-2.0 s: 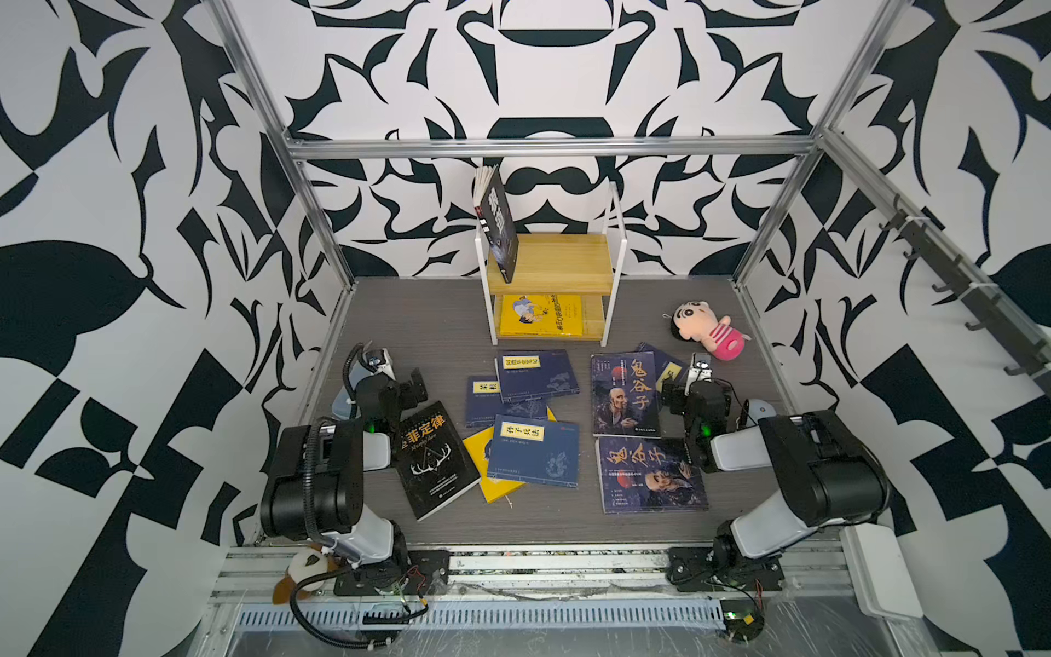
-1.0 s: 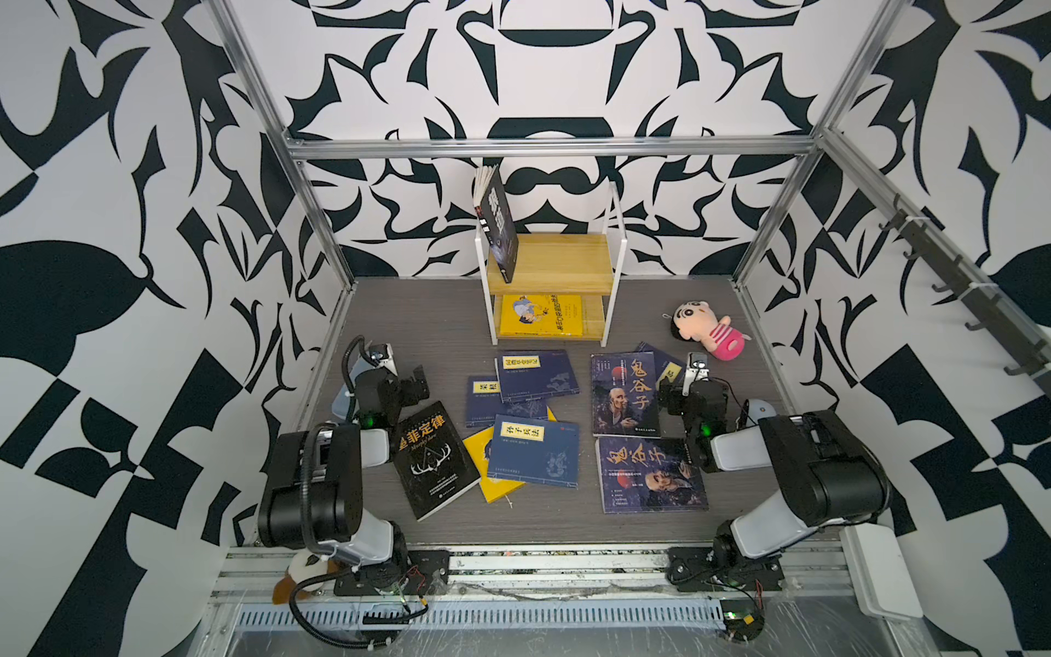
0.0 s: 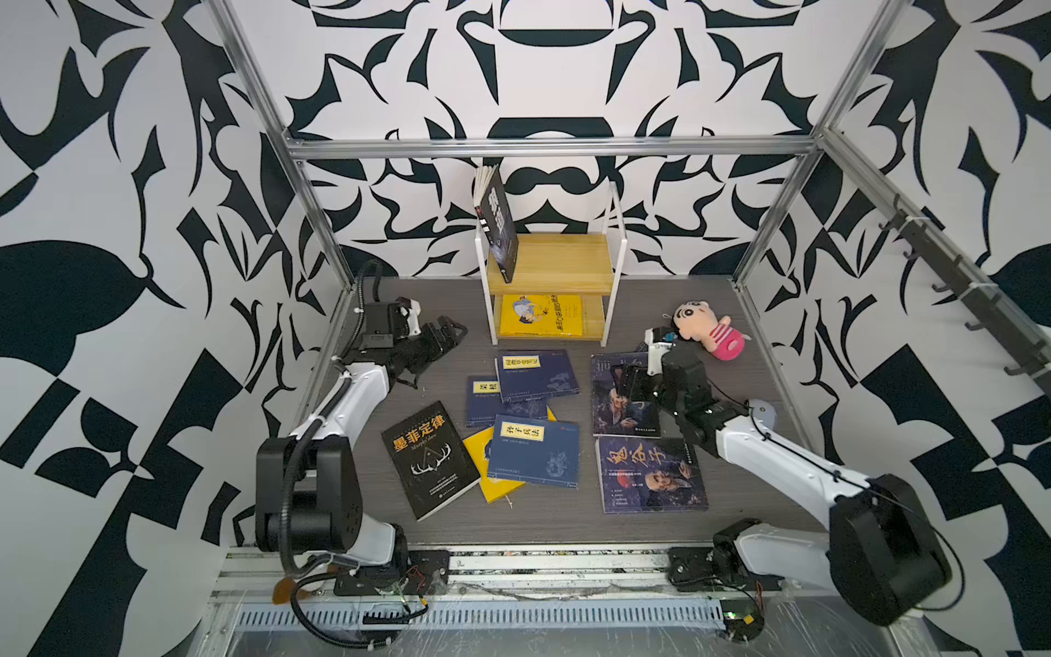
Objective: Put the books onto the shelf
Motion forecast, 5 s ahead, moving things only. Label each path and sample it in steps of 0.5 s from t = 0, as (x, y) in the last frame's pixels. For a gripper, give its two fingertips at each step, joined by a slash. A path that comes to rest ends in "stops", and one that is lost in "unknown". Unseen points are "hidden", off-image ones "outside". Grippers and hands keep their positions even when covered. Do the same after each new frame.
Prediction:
dark blue book with yellow label: (537, 374) (537, 374) (534, 373) (525, 370) (519, 367) (517, 364) (515, 359) (513, 354) (505, 349) (518, 347) (536, 332)
robot's left gripper: (440, 351)/(466, 330) (474, 377)/(496, 355) (490, 389)/(510, 365) (498, 385)/(508, 371) (500, 372)/(502, 370) (496, 366)/(498, 364) (490, 357)/(491, 355) (490, 356)/(491, 354) (481, 360)/(490, 350) (429, 338)/(455, 322) (405, 348)/(439, 340)
robot's right gripper: (613, 367)/(641, 369) (570, 362)/(591, 364) (550, 372)/(568, 375) (541, 374)/(559, 378) (541, 384)/(561, 386) (541, 391)/(567, 381) (528, 414)/(546, 388) (509, 385)/(521, 365) (512, 376)/(513, 375) (538, 384)/(539, 383) (561, 373)/(562, 373)

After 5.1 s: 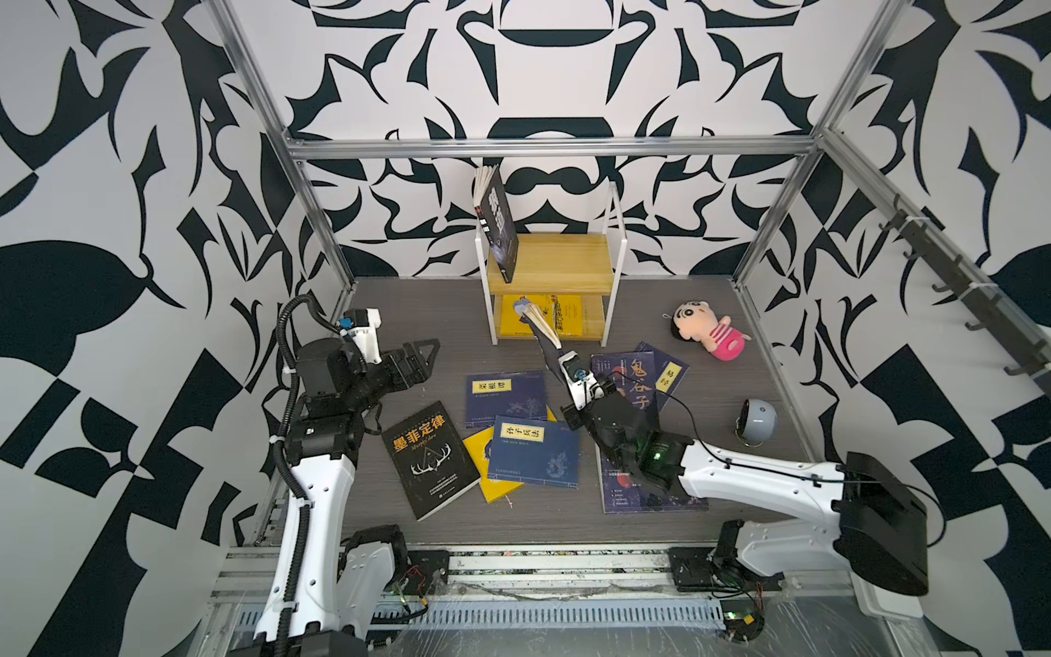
robot's left gripper: (403, 351)/(437, 342) (404, 358)/(437, 350) (408, 357)/(442, 351) (417, 360)/(451, 358) stops
robot's right gripper: (567, 370)/(568, 369) (575, 346)/(576, 345) (559, 351)/(560, 350) (552, 317)/(552, 316) (555, 316)/(555, 315) (553, 330)/(553, 329) (550, 333)/(550, 327) (553, 347)/(555, 320) (563, 348)/(565, 321) (557, 352)/(558, 332) (552, 342)/(554, 329)

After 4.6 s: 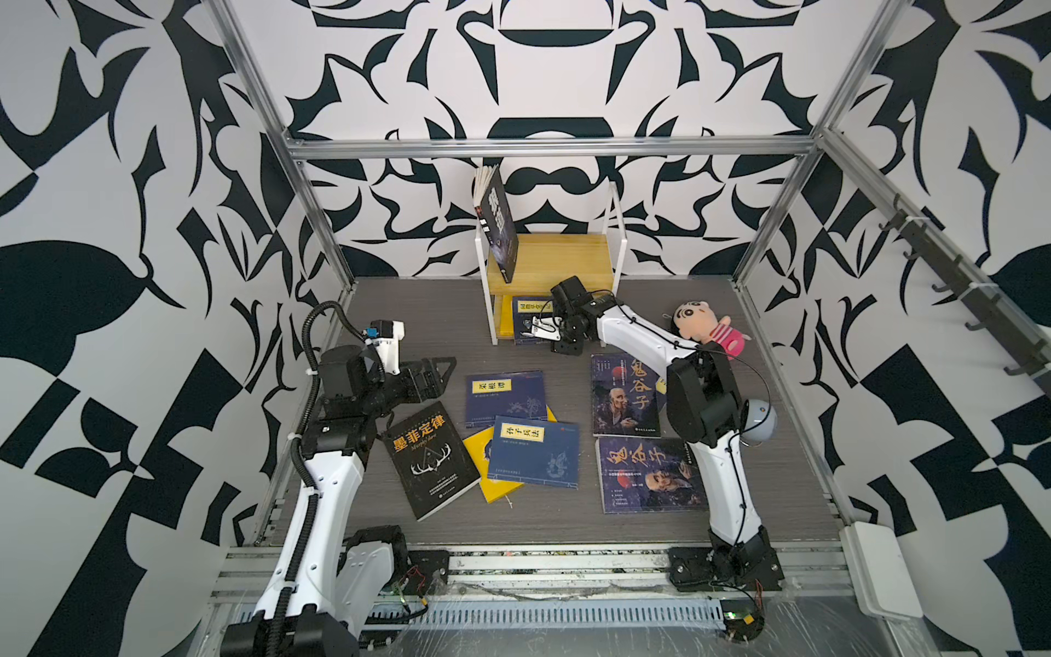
robot's right gripper: (556, 349)/(557, 330) (552, 341)/(553, 329) (549, 331)/(550, 323) (545, 341)/(548, 324) (544, 337)/(546, 328) (540, 335)/(542, 328) (535, 334)/(536, 329) (536, 334)/(537, 330) (545, 336)/(547, 326) stops

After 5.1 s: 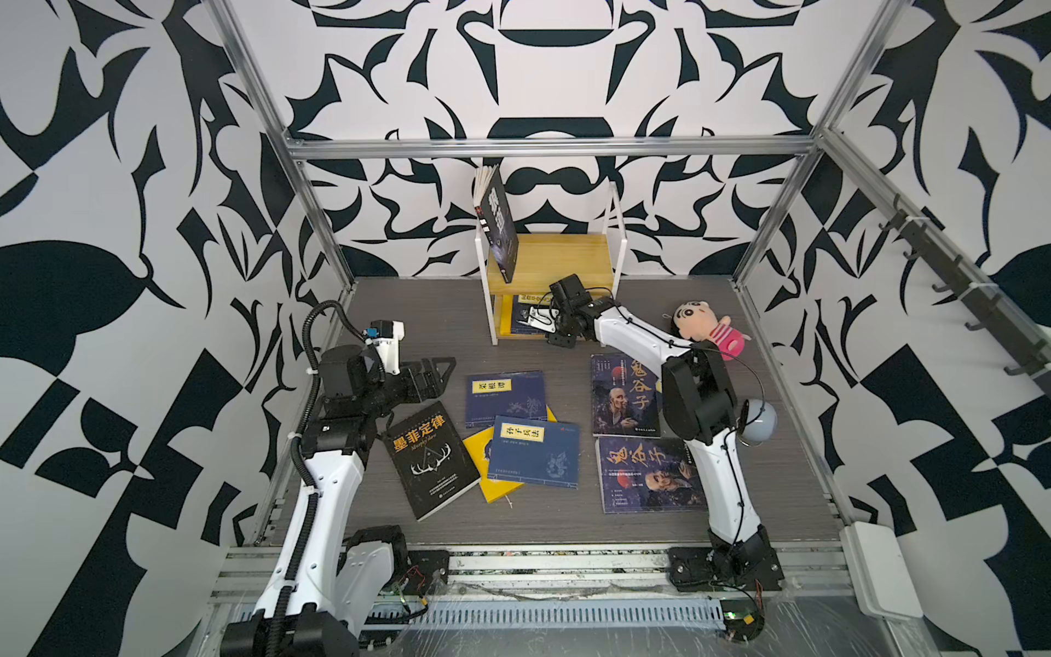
black book with antler design: (430, 460) (430, 460) (430, 460) (430, 460) (430, 460) (430, 460) (430, 460) (430, 460) (431, 460) (438, 454) (461, 429)
robot's left gripper: (421, 364)/(455, 361) (421, 364)/(455, 361) (421, 364)/(455, 361) (421, 364)/(455, 361) (421, 364)/(455, 361) (397, 360)/(435, 349) (365, 410)/(396, 378) (383, 452)/(408, 414) (390, 454)/(412, 418) (402, 443)/(421, 412) (383, 366)/(415, 343)
robot's right gripper: (549, 334)/(551, 323) (550, 336)/(552, 324) (550, 333)/(552, 325) (552, 334)/(554, 323) (557, 336)/(559, 322) (518, 350)/(531, 327) (476, 401)/(496, 394) (441, 428)/(463, 425) (431, 435)/(452, 434) (435, 435)/(439, 435) (458, 412)/(461, 412)

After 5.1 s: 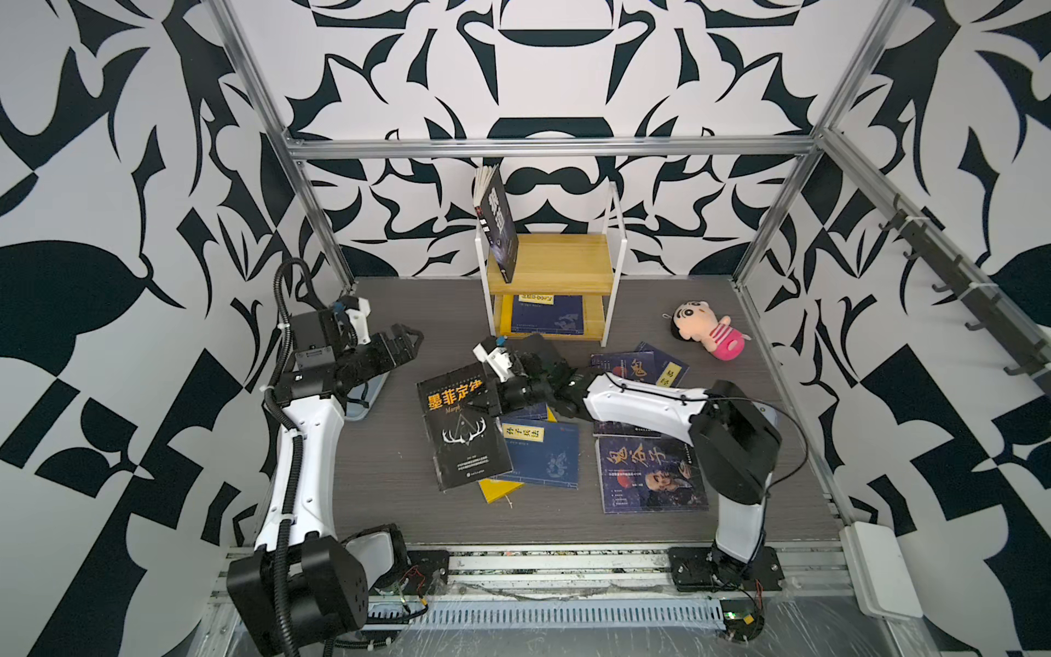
black book with antler design: (465, 425) (509, 416) (513, 416) (517, 417) (515, 421) (504, 397) (475, 356) (463, 344) (461, 343) (459, 342) (470, 356)
robot's left gripper: (388, 353)/(422, 336) (446, 325)/(474, 348) (489, 347)/(501, 373) (501, 371)/(508, 389) (505, 382)/(506, 386) (493, 366)/(495, 370) (444, 329)/(448, 327) (426, 331)/(428, 327) (424, 330)/(426, 326) (422, 329)/(425, 325) (418, 335)/(430, 316)
robot's right gripper: (464, 404)/(467, 404) (509, 399)/(510, 395) (517, 405)/(517, 400) (515, 404)/(515, 399) (514, 404)/(514, 399) (524, 393)/(534, 366) (524, 400)/(543, 374) (504, 408)/(522, 380) (468, 385)/(486, 359) (465, 368)/(468, 363) (486, 376)/(488, 372)

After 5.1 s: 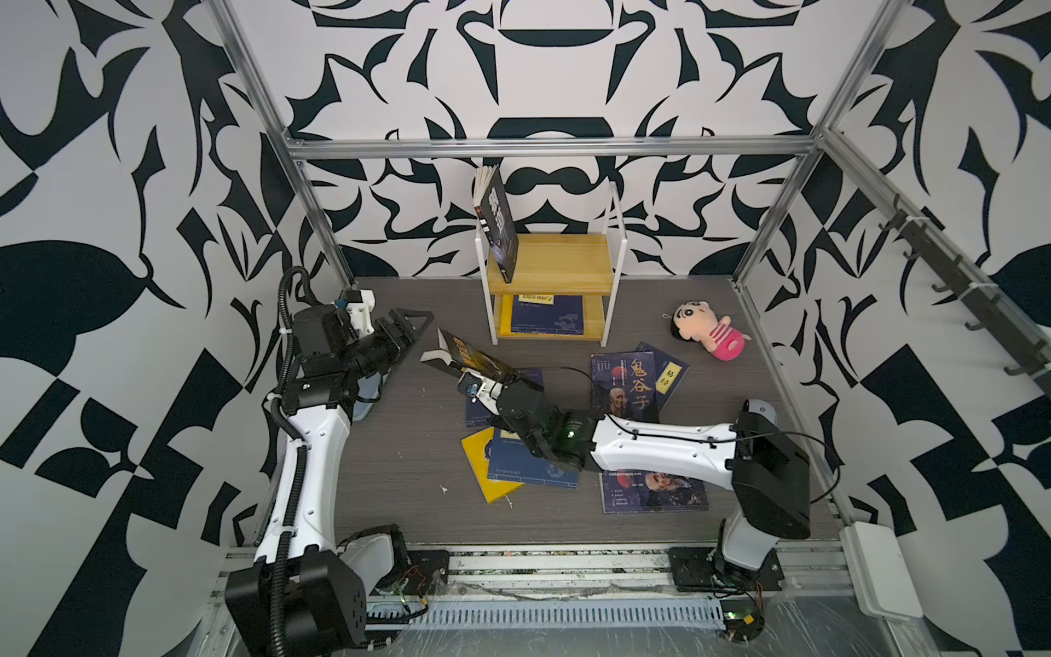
black book with antler design: (473, 360) (509, 342) (555, 325) (578, 268) (544, 218) (531, 222) (528, 222) (523, 222) (519, 222) (514, 222) (506, 223)
robot's left gripper: (417, 336)/(431, 315) (413, 338)/(434, 317) (412, 345)/(443, 337) (400, 351)/(441, 354) (402, 352)/(443, 358) stops
robot's right gripper: (494, 378)/(496, 375) (534, 370)/(538, 368) (568, 347)/(572, 346) (578, 292)/(582, 293) (545, 244)/(548, 244) (533, 243)/(537, 243) (527, 240)/(531, 240) (523, 242)/(527, 241) (521, 245)/(529, 244) (512, 251)/(523, 249) (497, 262)/(515, 254)

